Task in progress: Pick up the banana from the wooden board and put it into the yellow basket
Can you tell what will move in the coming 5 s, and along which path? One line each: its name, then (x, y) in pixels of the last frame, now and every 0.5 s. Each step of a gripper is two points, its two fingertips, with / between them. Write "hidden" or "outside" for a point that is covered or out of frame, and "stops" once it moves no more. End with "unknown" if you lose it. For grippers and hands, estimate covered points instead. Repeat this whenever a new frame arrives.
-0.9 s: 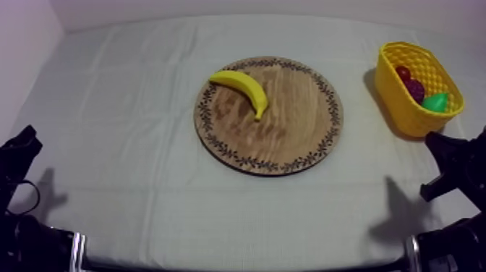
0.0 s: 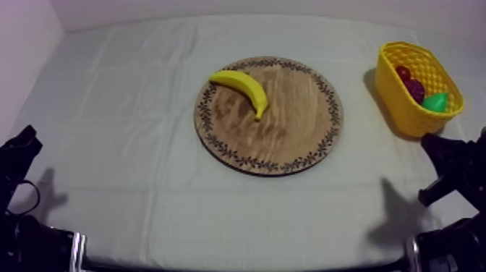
robot's right gripper: (427, 137)/(427, 137) (419, 139)/(420, 139) (432, 79)/(432, 79) (384, 1)/(384, 1) (284, 0)/(284, 0) (242, 11)/(246, 7) (225, 34)/outside (233, 67)/(261, 28) (229, 92)/(253, 57) (230, 96)/(251, 64) (236, 92)/(244, 79)

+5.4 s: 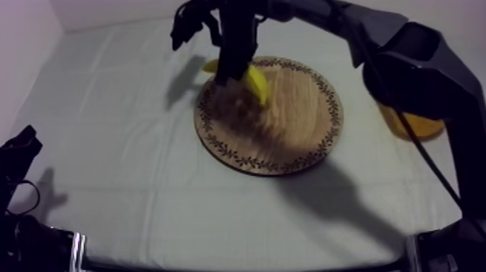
yellow banana: (244, 73) (271, 34) (315, 15) (379, 8) (434, 16) (442, 43) (436, 70) (421, 82) hidden hidden hidden
robot's right gripper: (234, 73)/(242, 60) (255, 21)/(266, 9) (302, 15)/(315, 4) (367, 2)/outside (429, 14)/(441, 9) (447, 39)/(459, 34) (425, 66)/(437, 62) (404, 74)/(427, 66) (405, 70)/(438, 59) (420, 52)/(448, 46) (439, 68)/(452, 66)

